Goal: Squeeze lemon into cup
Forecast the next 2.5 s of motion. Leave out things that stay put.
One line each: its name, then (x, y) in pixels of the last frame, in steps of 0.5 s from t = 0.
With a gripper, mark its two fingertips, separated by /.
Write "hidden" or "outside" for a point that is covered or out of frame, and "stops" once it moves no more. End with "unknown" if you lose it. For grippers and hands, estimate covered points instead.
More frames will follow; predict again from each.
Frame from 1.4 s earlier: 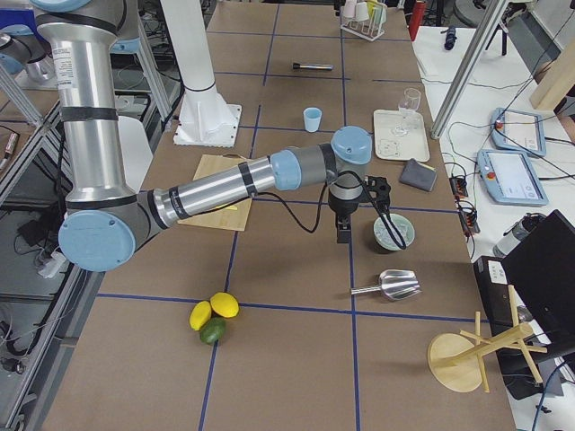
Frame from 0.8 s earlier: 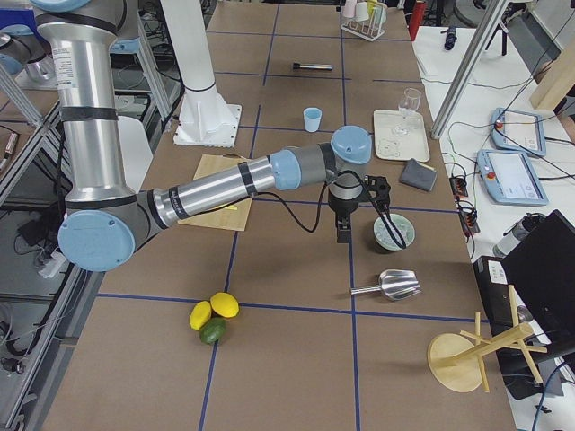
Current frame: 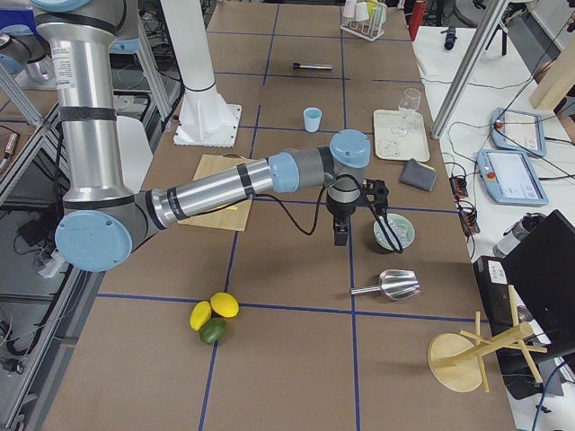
robot's right gripper: (336, 216)/(338, 244) (334, 219)/(334, 246) (331, 219)/(331, 247) (329, 223)/(328, 251) (325, 231)/(323, 260) (316, 250)/(314, 280)

